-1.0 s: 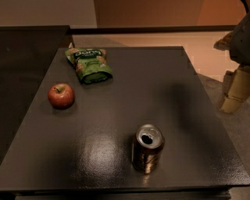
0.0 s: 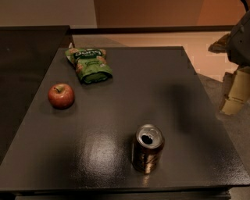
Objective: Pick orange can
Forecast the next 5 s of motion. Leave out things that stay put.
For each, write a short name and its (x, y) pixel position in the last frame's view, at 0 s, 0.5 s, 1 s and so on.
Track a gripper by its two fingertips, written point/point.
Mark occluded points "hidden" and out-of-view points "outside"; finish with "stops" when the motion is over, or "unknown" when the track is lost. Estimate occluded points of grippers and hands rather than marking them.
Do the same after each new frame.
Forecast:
orange can: (148, 149) (148, 149) (148, 149) (148, 149) (148, 149) (148, 149) (148, 149) (147, 147) (143, 142) (137, 123) (134, 105)
robot gripper: (208, 49)/(219, 117) (191, 65)/(209, 135) (174, 81)/(199, 154) (159, 93)/(189, 169) (147, 99)/(179, 177) (137, 104)/(171, 184) (132, 117)/(158, 179) (129, 128)/(144, 168) (127, 127)/(139, 158) (121, 106)/(130, 137) (120, 87)/(126, 118)

